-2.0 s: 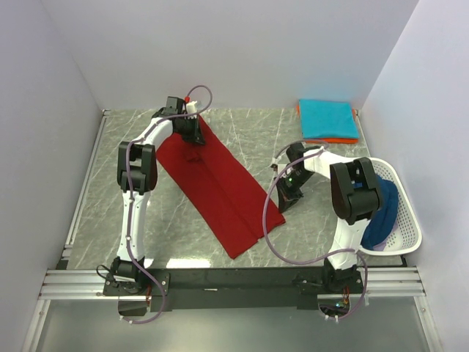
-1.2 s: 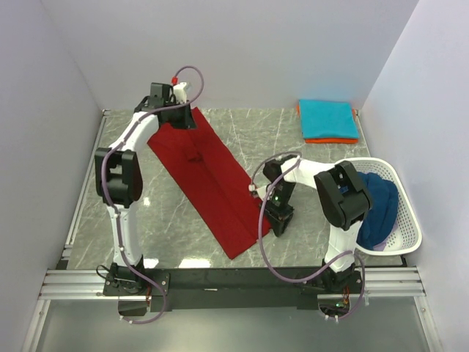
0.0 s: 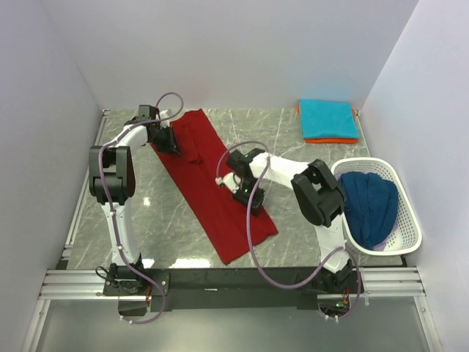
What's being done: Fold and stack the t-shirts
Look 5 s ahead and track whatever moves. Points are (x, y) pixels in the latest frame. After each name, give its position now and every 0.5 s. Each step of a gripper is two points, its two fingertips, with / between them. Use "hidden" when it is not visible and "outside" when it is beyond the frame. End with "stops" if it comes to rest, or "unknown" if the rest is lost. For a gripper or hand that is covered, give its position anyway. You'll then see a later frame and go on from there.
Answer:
red t-shirt: (213, 186) (206, 199) (215, 186) (215, 186) (215, 186) (215, 186) (215, 179) stops
robot's left gripper: (180, 154)/(182, 153) (192, 154)/(194, 154) (204, 135)/(215, 136) (169, 76)/(188, 84) (197, 167)/(200, 167) (203, 167)/(205, 166) (205, 159)/(206, 158) (204, 158)/(207, 151) (161, 142)/(169, 148) (171, 219)/(171, 237) (173, 225)/(170, 243)
robot's right gripper: (255, 217)/(255, 216) (232, 239)/(234, 235) (250, 157)/(255, 154) (244, 117)/(261, 109) (223, 166)/(228, 167) (222, 164)/(227, 167) (231, 157)/(231, 157) (237, 145)/(239, 147) (229, 166)/(237, 158) (244, 243)/(246, 232) (236, 250)/(236, 237)

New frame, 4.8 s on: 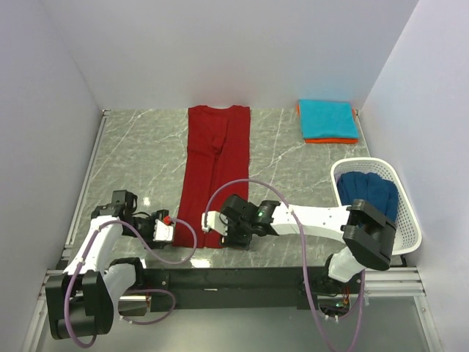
red t-shirt: (215, 177) (215, 177) (215, 177) (215, 177) (215, 177) (215, 177) (216, 177) (217, 177) (218, 171) (218, 159) (218, 152)
robot's left gripper: (173, 224)/(171, 243) (176, 232)/(172, 248) (182, 234)/(177, 248) (183, 233)/(179, 247) (183, 236)/(178, 249) (185, 239)/(180, 250) (187, 238)/(183, 249) (186, 241)/(186, 241) (189, 225)/(189, 225) (191, 182)/(191, 182) (194, 160)/(194, 160)
robot's right gripper: (235, 247)/(236, 232) (241, 251)/(241, 241) (251, 251)/(250, 240) (235, 245)/(236, 241) (237, 247)/(237, 243) (242, 253)/(242, 238) (236, 252)/(236, 242) (238, 245)/(238, 245) (246, 229)/(246, 229) (246, 183)/(246, 183) (241, 155)/(241, 155)

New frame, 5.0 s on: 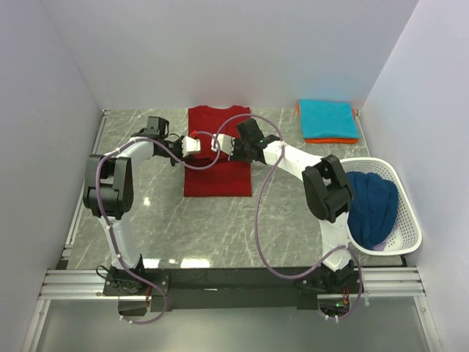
robot's left gripper: (194, 159)/(194, 159) (194, 151)/(194, 153) (179, 146)/(183, 155) (187, 187)/(187, 198) (181, 176)/(183, 186) (206, 182)/(208, 181) (212, 193)/(216, 189) (212, 192)/(216, 185) (207, 191)/(210, 183) (187, 193)/(188, 182) (157, 173)/(166, 175)
robot's right gripper: (241, 155)/(241, 155) (240, 151)/(240, 149) (247, 157)/(251, 144) (247, 195)/(248, 185) (250, 196)/(252, 186) (218, 180)/(221, 180) (217, 192)/(223, 195) (215, 186)/(223, 193) (223, 188)/(230, 194) (240, 189)/(247, 196) (257, 168)/(268, 167)

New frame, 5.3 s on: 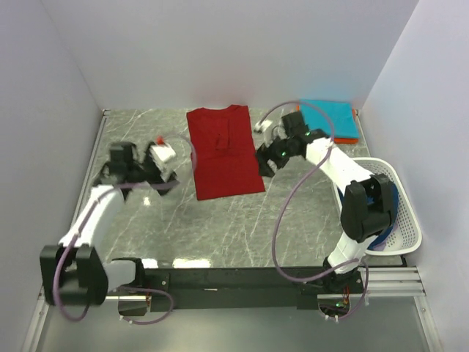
red t-shirt: (224, 153) (224, 153) (224, 153) (223, 152) (221, 148) (222, 169) (224, 182) (225, 183) (222, 202) (220, 212) (220, 213)
robot's left gripper: (165, 163)/(179, 182) (202, 192)/(204, 203) (204, 194)/(205, 202) (206, 196)/(206, 197) (199, 186)/(199, 186) (197, 206)/(197, 206) (194, 198)/(194, 198) (204, 164)/(204, 164) (199, 194)/(199, 194) (189, 186)/(193, 192) (210, 188)/(210, 198)
robot's right gripper: (259, 175)/(269, 161) (256, 196)/(258, 181) (256, 192)/(256, 181) (257, 189)/(257, 187) (253, 180)/(253, 180) (256, 201)/(256, 201) (259, 196)/(259, 196) (255, 171)/(255, 171) (250, 188)/(250, 188) (246, 193)/(249, 187) (227, 175)/(229, 175)

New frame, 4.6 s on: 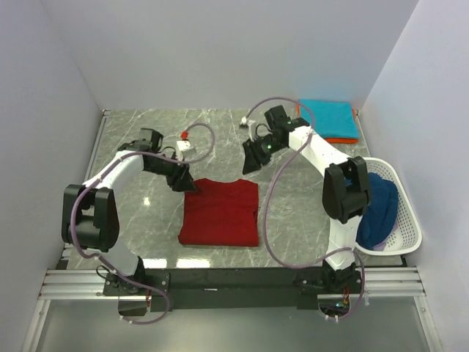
red t-shirt: (220, 213) (220, 213) (220, 213) (220, 213) (220, 211) (220, 208) (220, 205) (220, 203) stops
robot's left gripper: (193, 181)/(196, 190) (213, 190)/(213, 201) (220, 194)/(220, 202) (220, 202)/(220, 202) (219, 189)/(219, 189) (219, 180)/(219, 180) (220, 174)/(220, 174) (219, 176)/(219, 176) (210, 150)/(213, 160) (188, 164)/(193, 165) (190, 170)/(195, 170)
robot's right gripper: (242, 175)/(245, 172) (223, 174)/(225, 174) (215, 181)/(217, 182) (214, 186)/(216, 187) (214, 189)/(215, 190) (214, 189)/(215, 191) (214, 190)/(215, 191) (216, 185)/(219, 186) (237, 160)/(246, 158) (253, 177)/(260, 179) (249, 180)/(255, 183)

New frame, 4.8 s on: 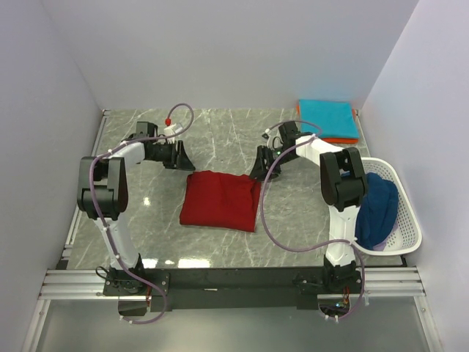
red t-shirt: (221, 201) (221, 201) (221, 200) (223, 193) (225, 182) (226, 180) (225, 179) stops
robot's left gripper: (190, 169)/(195, 169) (194, 173)/(199, 172) (197, 173)/(197, 173) (195, 168)/(195, 168) (194, 158)/(194, 158) (184, 146)/(188, 145) (216, 158)/(217, 157) (193, 154)/(195, 150) (213, 163)/(219, 158) (201, 167)/(204, 155) (202, 168)/(208, 160)
robot's right gripper: (250, 178)/(256, 181) (250, 181)/(254, 183) (253, 182)/(253, 182) (260, 174)/(260, 174) (260, 163)/(260, 163) (256, 146)/(262, 148) (236, 162)/(236, 163) (250, 152)/(254, 156) (226, 158)/(233, 166) (238, 158)/(245, 168) (236, 161)/(243, 171)

